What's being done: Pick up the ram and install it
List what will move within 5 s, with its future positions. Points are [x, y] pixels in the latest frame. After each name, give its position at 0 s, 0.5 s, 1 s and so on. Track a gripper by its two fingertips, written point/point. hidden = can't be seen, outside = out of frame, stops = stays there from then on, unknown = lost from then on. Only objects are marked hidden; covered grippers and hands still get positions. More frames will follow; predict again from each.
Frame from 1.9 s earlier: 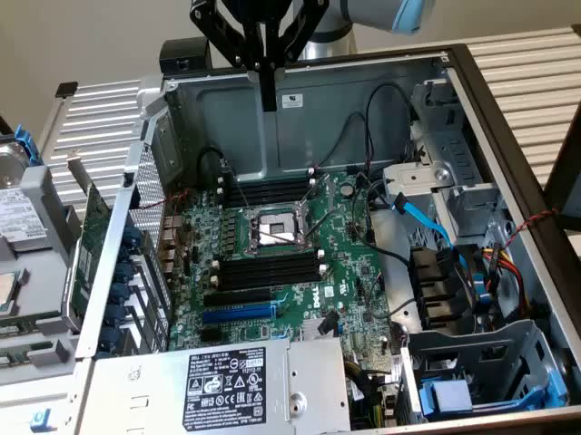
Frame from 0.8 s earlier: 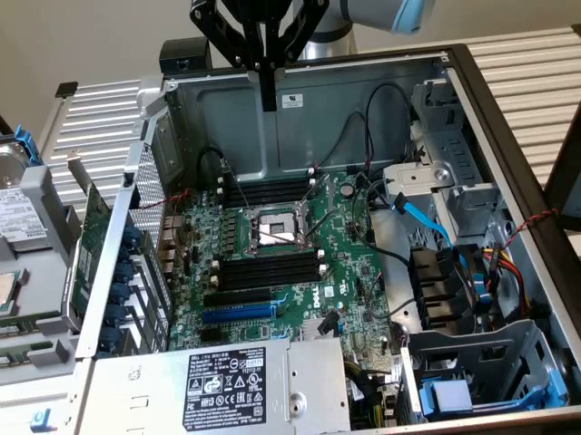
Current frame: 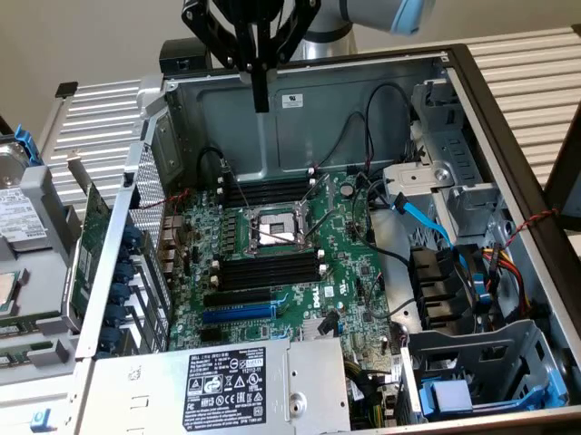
black two-finger gripper: [259, 112]/[266, 111] [241, 115]/[249, 114] [221, 117]/[228, 117] [199, 120]/[207, 120] [178, 123]/[185, 123] [156, 127]/[163, 126] [134, 131]/[141, 130] [112, 137]/[120, 136] [91, 143]/[98, 142] [72, 151]/[79, 150] outside

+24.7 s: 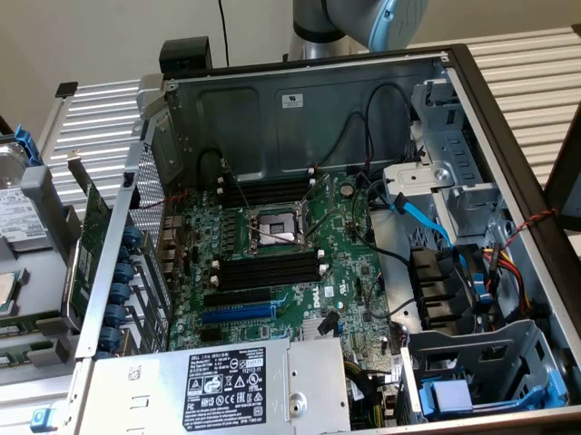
black two-finger gripper: outside outside outside outside outside [3, 339]/[13, 313] [8, 347]/[18, 321] [11, 352]/[20, 326] [14, 356]/[22, 329] [16, 358]/[24, 332] [18, 360]/[25, 336]

